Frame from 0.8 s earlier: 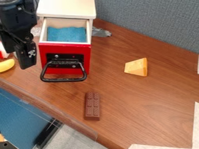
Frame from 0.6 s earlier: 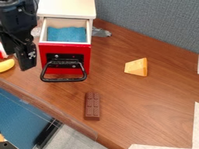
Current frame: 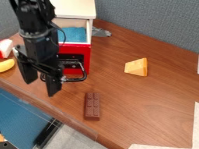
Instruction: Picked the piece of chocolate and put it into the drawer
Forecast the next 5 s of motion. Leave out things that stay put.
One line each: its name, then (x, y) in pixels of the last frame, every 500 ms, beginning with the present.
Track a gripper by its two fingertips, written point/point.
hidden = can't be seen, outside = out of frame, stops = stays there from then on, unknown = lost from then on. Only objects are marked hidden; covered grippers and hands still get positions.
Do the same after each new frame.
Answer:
brown chocolate bar: (92, 106) (92, 106) (92, 106) (92, 106) (92, 106) (92, 106) (92, 105) (94, 102) (97, 97) (86, 64) (72, 30)
black robot gripper: (29, 83)/(51, 95) (43, 93)/(68, 103) (54, 98)/(81, 106) (66, 103)/(93, 110) (78, 108)/(105, 113) (82, 111)/(104, 115) (83, 110)/(101, 113) (85, 107)/(102, 110) (87, 102)/(107, 105) (76, 70)/(97, 69) (63, 39)/(82, 35)

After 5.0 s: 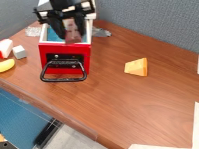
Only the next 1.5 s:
brown chocolate bar: (72, 30) (62, 27) (62, 24) (69, 27)
black robot gripper: (63, 39)/(82, 35) (54, 35)/(71, 32) (54, 32)/(70, 29) (62, 34)/(77, 32)

